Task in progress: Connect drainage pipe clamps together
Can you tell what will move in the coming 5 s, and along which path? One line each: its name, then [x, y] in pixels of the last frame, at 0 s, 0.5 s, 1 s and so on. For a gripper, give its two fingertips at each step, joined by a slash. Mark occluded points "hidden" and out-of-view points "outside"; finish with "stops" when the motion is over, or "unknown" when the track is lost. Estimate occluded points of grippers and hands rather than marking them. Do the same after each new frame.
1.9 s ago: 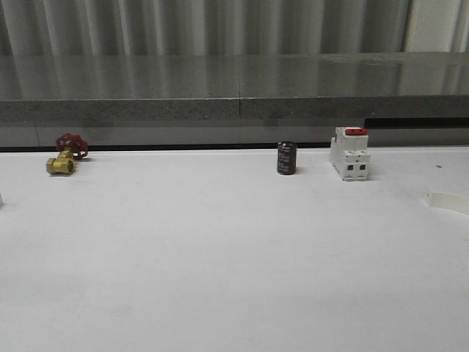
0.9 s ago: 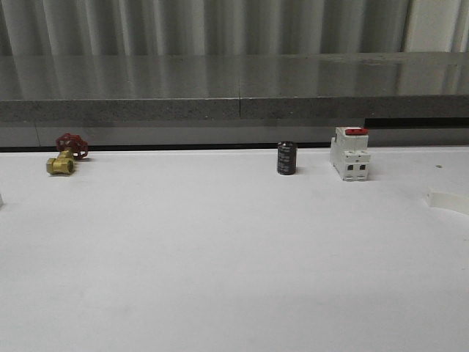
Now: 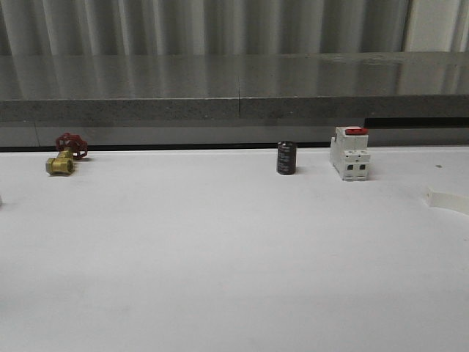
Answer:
white half-ring pipe clamp: [1, 199] [1, 199] [1, 199] [16, 176] [103, 182] [168, 199] [170, 213] stops
robot's left gripper: outside outside outside outside [98, 194]/[111, 193] [139, 203]/[154, 200] [125, 160]/[150, 158] [30, 84]/[30, 84] outside stops

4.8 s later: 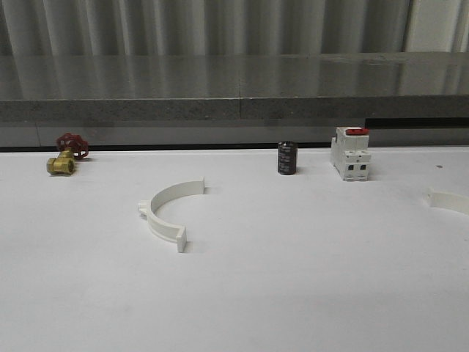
white half-ring pipe clamp: [451, 202] [451, 202] [451, 202] [453, 198] [455, 193] [383, 173] [290, 185] [229, 207] [218, 213] stops
robot's right gripper: outside outside outside outside outside [408, 169]/[428, 172] [301, 184]/[319, 186] [250, 208]/[266, 210] [241, 216]/[257, 218] [223, 203]/[258, 207] [274, 138]/[274, 138]

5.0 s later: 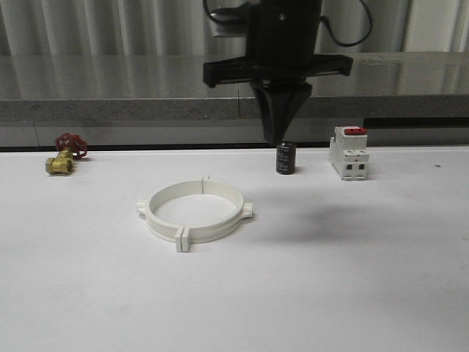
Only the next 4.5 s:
robot's right gripper: [274, 138]/[274, 138] [395, 78]/[395, 78] outside outside stops

